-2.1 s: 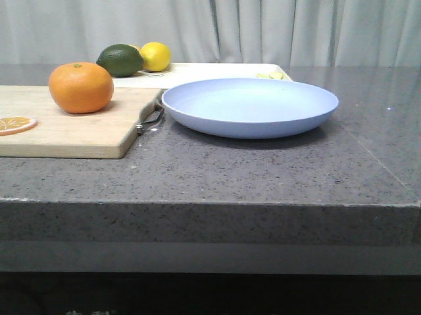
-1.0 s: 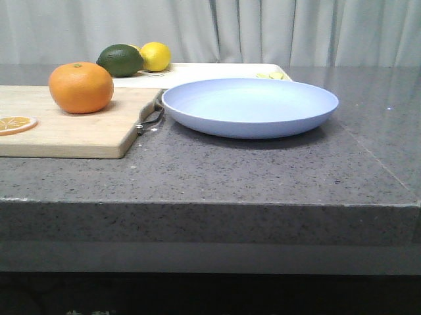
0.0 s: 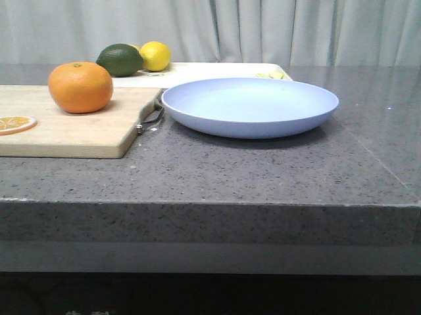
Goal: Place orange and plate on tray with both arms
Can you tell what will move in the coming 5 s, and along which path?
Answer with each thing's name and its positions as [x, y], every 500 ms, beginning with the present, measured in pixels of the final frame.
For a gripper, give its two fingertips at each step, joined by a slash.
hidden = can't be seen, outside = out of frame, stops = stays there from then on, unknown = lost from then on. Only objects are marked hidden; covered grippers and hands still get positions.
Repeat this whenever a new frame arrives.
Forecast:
whole orange: [81, 87] [81, 87] [81, 87] [81, 87] [81, 87] [81, 87] [81, 87] [81, 87] [81, 84] [161, 49] [230, 73]
robot's left gripper: outside outside outside outside outside [52, 22]/[102, 17] [72, 56]/[118, 57] [70, 83]/[116, 85] [74, 83]/[112, 85] [142, 24]/[180, 23] [236, 81]/[274, 84]

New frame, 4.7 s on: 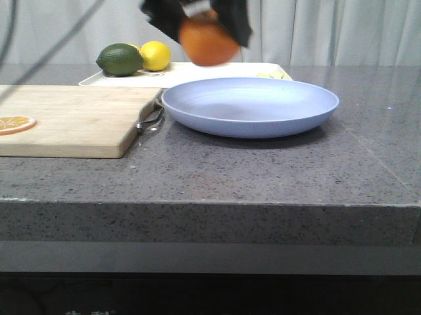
whole orange: [209, 40] [243, 93] [246, 94] [247, 94] [247, 94] [247, 94] [247, 94] [247, 94] [247, 94] [247, 94] [243, 94]
robot's left gripper: [199, 33]/[237, 33] [238, 87]/[275, 90] [236, 62]/[283, 66] [238, 43]/[251, 44] [196, 26]/[196, 26] [3, 7]/[3, 7] outside outside outside stops
robot's right gripper: outside outside outside outside outside outside outside outside [380, 43]/outside [314, 90]/[349, 104] [323, 97]/[329, 100]

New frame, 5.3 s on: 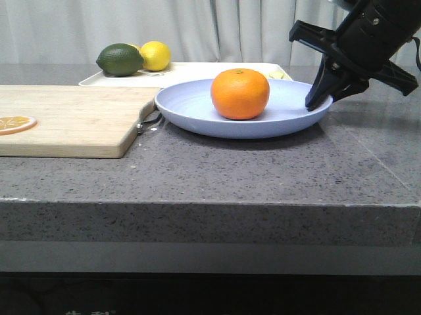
whole orange: [240, 94] [223, 74] [198, 0] [188, 12] [195, 31] [201, 45] [206, 60] [209, 66] stops
light blue plate: [243, 108] [228, 89] [199, 9] [189, 25] [193, 39] [196, 52] [198, 65] [199, 70] stops
robot's right gripper: [320, 98]/[325, 101] [308, 71]/[312, 73] [280, 3]/[284, 5] [255, 29]/[257, 32] [254, 47]/[257, 50] [257, 59]/[259, 61] [255, 56]/[261, 63] [255, 26]/[271, 43] outside outside outside

